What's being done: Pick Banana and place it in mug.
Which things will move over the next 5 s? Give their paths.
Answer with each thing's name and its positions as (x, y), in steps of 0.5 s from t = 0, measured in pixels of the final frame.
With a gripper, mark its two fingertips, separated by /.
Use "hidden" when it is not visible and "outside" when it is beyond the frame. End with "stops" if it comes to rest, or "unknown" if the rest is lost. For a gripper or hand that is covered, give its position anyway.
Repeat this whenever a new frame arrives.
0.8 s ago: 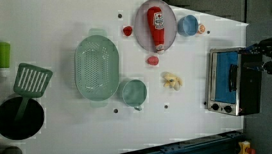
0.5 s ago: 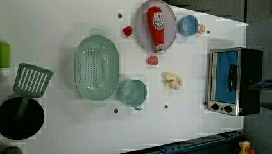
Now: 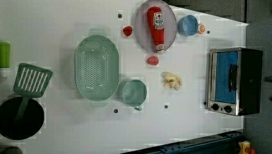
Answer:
peeled yellow toy banana: (173, 81) (173, 81) (173, 81) (173, 81) (172, 83) (181, 84) (205, 85) (229, 86) (247, 89) (200, 91) (158, 96)
black robot gripper: outside (197, 82)/(210, 93) (181, 84)/(192, 88) (177, 76)/(186, 79) (173, 80)/(178, 82) (178, 82)/(182, 84) (203, 83)/(207, 85) (228, 84)/(232, 85) (244, 87)/(248, 88) (197, 88)/(201, 89) (156, 93)/(159, 95)

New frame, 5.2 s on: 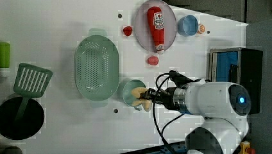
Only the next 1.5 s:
peeled yellow toy banana: (142, 98) (138, 94) (134, 93) (131, 93)
black robot gripper: (140, 95)/(143, 97) (135, 91)/(140, 94) (146, 88)/(156, 95) (164, 87)/(180, 98)

